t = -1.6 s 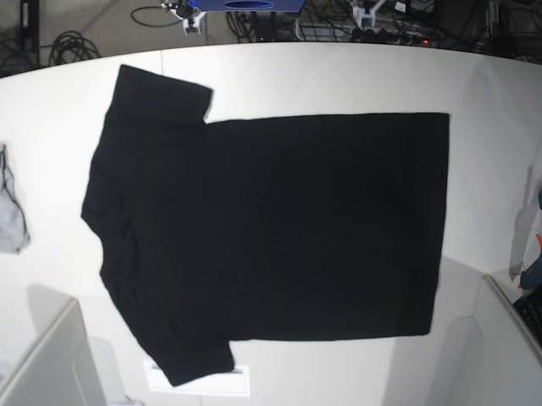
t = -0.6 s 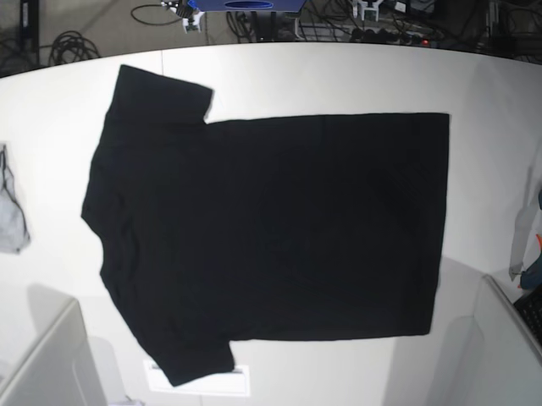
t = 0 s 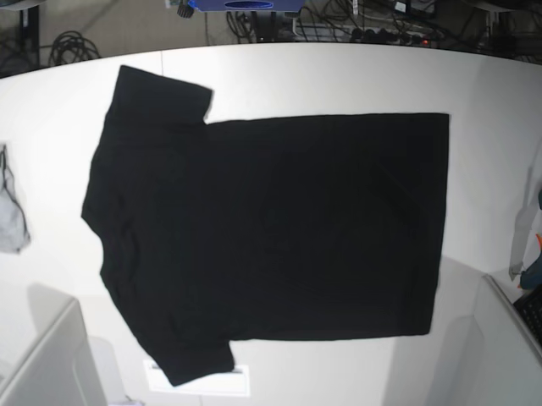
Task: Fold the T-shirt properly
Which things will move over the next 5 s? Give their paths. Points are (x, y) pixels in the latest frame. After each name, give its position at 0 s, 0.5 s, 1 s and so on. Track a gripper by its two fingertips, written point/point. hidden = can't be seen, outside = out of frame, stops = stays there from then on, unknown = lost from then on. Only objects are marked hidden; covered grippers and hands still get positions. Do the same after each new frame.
black T-shirt: (259, 224) (259, 224) (259, 224) (259, 224) (259, 224) (259, 224) (259, 224) (263, 214) (271, 198) (275, 206) (278, 233)
robot's left gripper: outside (465, 36)/(465, 36) (468, 68)/(468, 68) (486, 80)/(455, 83) (483, 100)/(457, 108) (466, 119)/(435, 134) (448, 127)/(429, 138) (438, 126)/(437, 127) (463, 102)/(463, 102) (467, 131)/(466, 131) (470, 181)/(469, 181)
robot's right gripper: outside (119, 41)/(118, 41) (124, 90)/(123, 89) (112, 121)/(89, 107) (130, 116)/(117, 109) (121, 113)/(121, 113) (121, 114)/(120, 114) (117, 107)/(117, 107) (113, 97)/(112, 97) (109, 150)/(109, 150) (107, 203)/(107, 202)

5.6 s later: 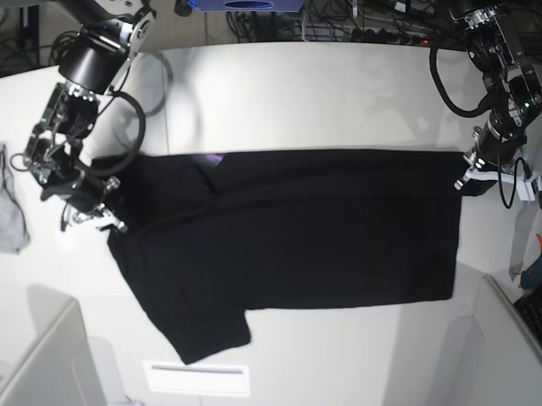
black T-shirt: (277, 236) (278, 236) (280, 235) (280, 235) (279, 235) (279, 235) (270, 224) (271, 167) (275, 151) stops
robot's left gripper: (473, 191)/(472, 192) (472, 193)/(472, 194) (490, 196)/(464, 224) (490, 135)/(474, 167) (469, 151)/(456, 173) (461, 165)/(458, 170) (452, 156)/(451, 157) (458, 100)/(456, 102) (468, 90)/(467, 91) (509, 88)/(480, 111) (536, 128)/(514, 156)
robot's right gripper: (127, 234)/(127, 234) (142, 243)/(142, 243) (117, 258)/(105, 240) (93, 173)/(88, 153) (104, 178)/(99, 156) (107, 192)/(104, 174) (94, 166)/(94, 165) (92, 99)/(92, 98) (94, 86)/(94, 85) (92, 104)/(82, 90) (121, 231)/(102, 221)

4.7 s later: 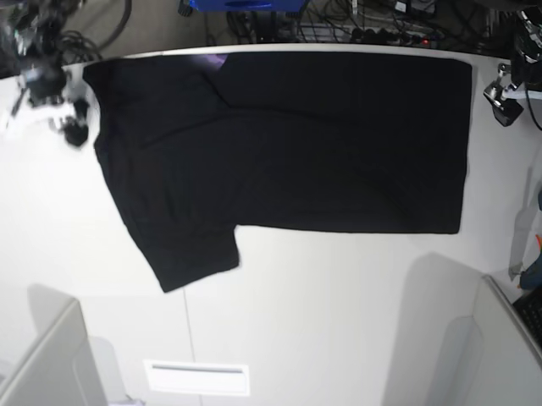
black T-shirt: (275, 149) (275, 149) (275, 149) (275, 149) (275, 149) (275, 149) (275, 148) (277, 141) (279, 122) (283, 109) (285, 104)
robot's left gripper: (530, 95)/(503, 123) (539, 142)/(521, 163) (540, 149)/(521, 171) (492, 208)/(466, 226) (473, 222)/(446, 236) (454, 230)/(449, 233) (445, 227)/(444, 227) (462, 212)/(461, 212) (477, 179)/(476, 178) (477, 138)/(475, 137) (478, 116)/(477, 116)
robot's right gripper: (76, 151)/(63, 137) (126, 259)/(107, 248) (146, 257)/(126, 249) (140, 252)/(139, 252) (140, 252)/(140, 252) (140, 252)/(140, 251) (130, 260)/(130, 260) (127, 241)/(126, 241) (112, 188)/(112, 188) (104, 143)/(104, 143) (106, 121)/(105, 121)

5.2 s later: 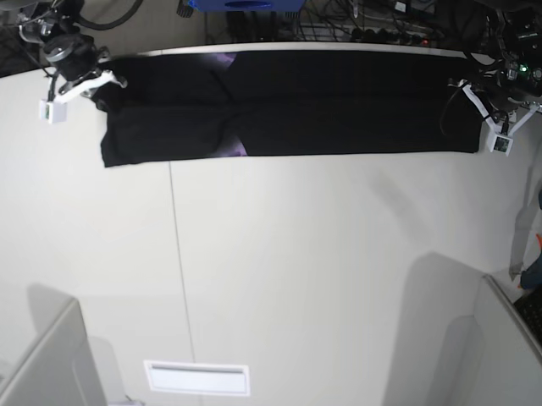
black T-shirt: (285, 104) (285, 104) (285, 105) (280, 146) (276, 179) (276, 179) (276, 179) (277, 178) (281, 177) (279, 177) (276, 178)
robot's left gripper: (479, 116)/(478, 115) (513, 119)/(480, 112) (462, 98)/(461, 98) (447, 169)/(447, 169) (463, 205)/(463, 205) (500, 183)/(468, 192) (467, 181)/(441, 190) (464, 179)/(462, 180) (411, 175)/(409, 175) (363, 193)/(360, 193) (354, 194)/(351, 194)
robot's right gripper: (109, 116)/(109, 116) (121, 120)/(109, 117) (148, 117)/(147, 117) (140, 173)/(140, 173) (135, 196)/(135, 195) (136, 189)/(136, 189) (137, 183)/(137, 183) (143, 183)/(143, 183) stops

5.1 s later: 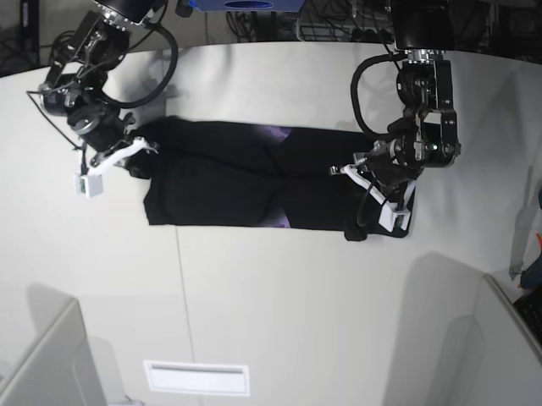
black T-shirt: (275, 178) (275, 178) (275, 178) (277, 178) (278, 178) (279, 178) (275, 180) (266, 185) (279, 188) (301, 190) (311, 191)
robot's left gripper: (348, 193)/(345, 193) (347, 193)/(344, 193) (349, 193)/(341, 193) (355, 211)/(327, 208) (494, 173)/(494, 173) (445, 179)/(445, 179) (424, 189)/(424, 189) (372, 202)/(372, 202) (357, 199)/(357, 199) (370, 190)/(370, 190) (371, 189)/(370, 189)
robot's right gripper: (143, 182)/(143, 182) (143, 182)/(143, 182) (143, 182)/(143, 181) (139, 181)/(139, 181) (169, 193)/(143, 181) (169, 188)/(143, 177) (184, 182)/(170, 177) (150, 190)/(147, 189) (226, 204)/(223, 204) (300, 203)/(296, 203) (318, 213)/(314, 213)

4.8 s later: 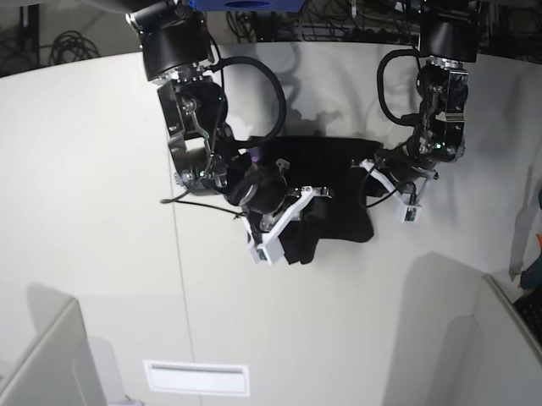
black T-shirt: (308, 191) (316, 191) (316, 191) (317, 191) (317, 192) (316, 190) (315, 189) (315, 189) (317, 190) stops
robot's left gripper: (370, 189)/(370, 189) (376, 188)/(376, 188) (406, 178)/(406, 178) (429, 143)/(429, 143) (429, 145)/(429, 145) (432, 143)/(432, 143) (480, 133)/(479, 133) (521, 113)/(521, 113) (520, 113)/(520, 113) (489, 135)/(489, 134) (459, 178)/(415, 177)
robot's right gripper: (318, 221)/(314, 220) (337, 209)/(333, 209) (344, 209)/(340, 209) (342, 209)/(339, 209) (353, 208)/(350, 208) (368, 215)/(338, 215) (396, 217)/(373, 222) (292, 212)/(292, 212) (358, 217)/(358, 217) (338, 183)/(337, 183) (272, 195)/(272, 195)

